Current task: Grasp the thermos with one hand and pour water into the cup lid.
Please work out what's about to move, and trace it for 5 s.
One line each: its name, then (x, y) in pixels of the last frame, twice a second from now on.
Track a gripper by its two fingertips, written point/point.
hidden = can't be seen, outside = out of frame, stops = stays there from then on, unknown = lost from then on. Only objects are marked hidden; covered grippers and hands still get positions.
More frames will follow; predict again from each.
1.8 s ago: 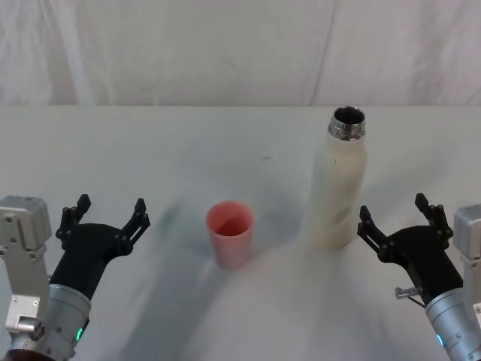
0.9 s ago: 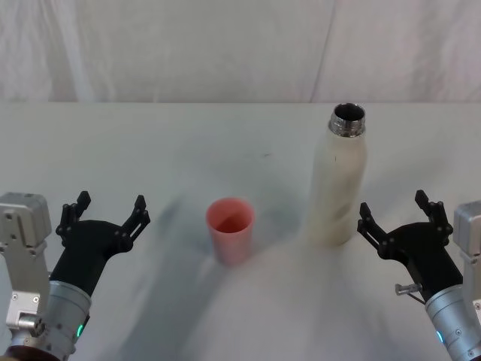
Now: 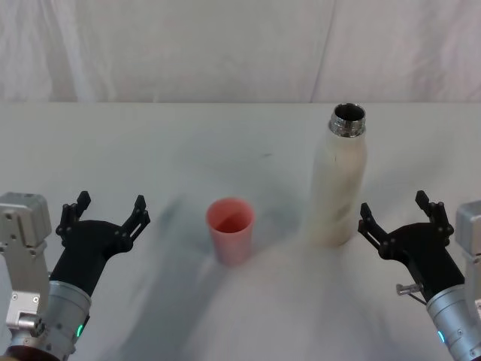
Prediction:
cream thermos with steel neck: (337, 180) (337, 180) (337, 180) (336, 180) (335, 179) (337, 177) (338, 175) (337, 175) (334, 176) (336, 170) (339, 161)
robot's right gripper: (363, 203)/(415, 192) (351, 203)/(402, 191) (332, 198)/(381, 185) (318, 195)/(366, 179) (310, 189)/(358, 172) (313, 187)/(360, 172) (314, 182)/(361, 168) (308, 179)/(355, 165) (304, 176)/(350, 163) (307, 174)/(351, 162) (309, 161)/(355, 146)

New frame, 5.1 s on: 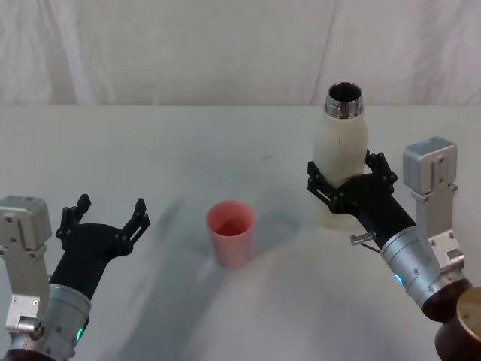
cream thermos with steel neck: (340, 159) (335, 158) (331, 157) (326, 157) (318, 160) (311, 163) (310, 168) (310, 172) (318, 171) stops
robot's right gripper: (309, 158)/(355, 143) (306, 155)/(353, 137) (299, 159)/(346, 136) (291, 166)/(336, 136) (286, 178)/(325, 142) (285, 181)/(317, 140) (287, 184)/(312, 142) (288, 191)/(307, 147) (296, 191)/(310, 148) (302, 193)/(313, 150) (299, 196)/(309, 153)

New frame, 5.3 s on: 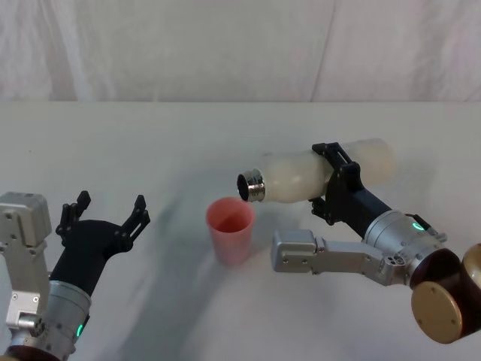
cream thermos with steel neck: (319, 173) (318, 173) (318, 171) (318, 169) (317, 167) (317, 166) (317, 165) (316, 163) (315, 162) (319, 161) (322, 163)
robot's right gripper: (299, 196)/(308, 153) (299, 194)/(306, 151) (299, 191)/(306, 148) (299, 189)/(305, 146) (299, 189)/(304, 145) (299, 189)/(304, 146) (298, 189)/(304, 146) (296, 188)/(305, 143) (294, 186)/(304, 142) (296, 184)/(310, 138) (300, 182)/(324, 137)

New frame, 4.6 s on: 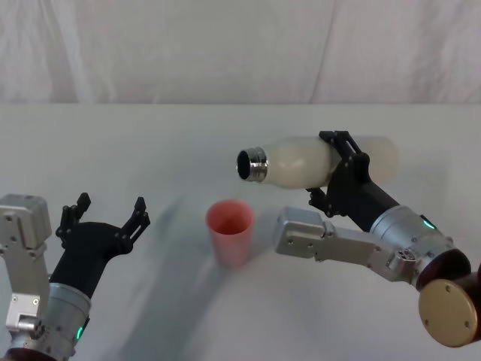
cream thermos with steel neck: (319, 162) (322, 163) (325, 164) (324, 158) (328, 153) (337, 153) (342, 150) (343, 152) (335, 158) (331, 163) (329, 165)
robot's right gripper: (297, 183)/(313, 137) (300, 181)/(325, 137) (296, 180)/(328, 138) (292, 173)/(330, 136) (297, 167)/(338, 137) (308, 160)/(349, 141) (313, 156)/(354, 139) (315, 155)/(355, 139) (307, 157)/(347, 141) (303, 165)/(343, 149) (302, 168)/(341, 152)

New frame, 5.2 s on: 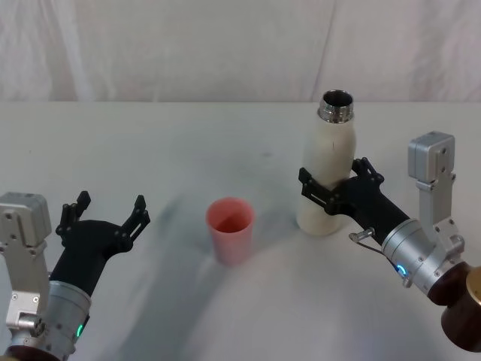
cream thermos with steel neck: (328, 165) (328, 166) (328, 168) (328, 170) (329, 171) (331, 172) stops
robot's right gripper: (301, 168)/(340, 153) (301, 169)/(340, 154) (300, 171)/(340, 155) (300, 171)/(340, 155) (302, 171)/(343, 154) (312, 177)/(352, 160) (321, 181)/(362, 164) (333, 186)/(376, 169) (346, 193)/(393, 175) (363, 201)/(412, 187) (365, 206)/(413, 194)

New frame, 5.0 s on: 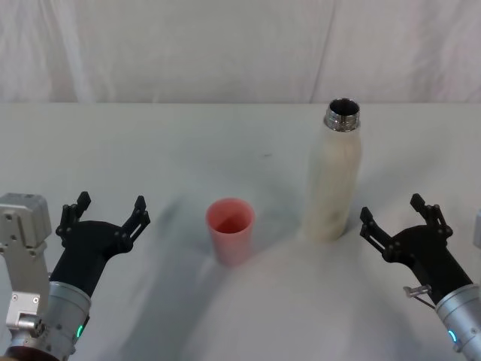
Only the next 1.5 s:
robot's right gripper: (365, 206)/(413, 194) (355, 206)/(402, 195) stops

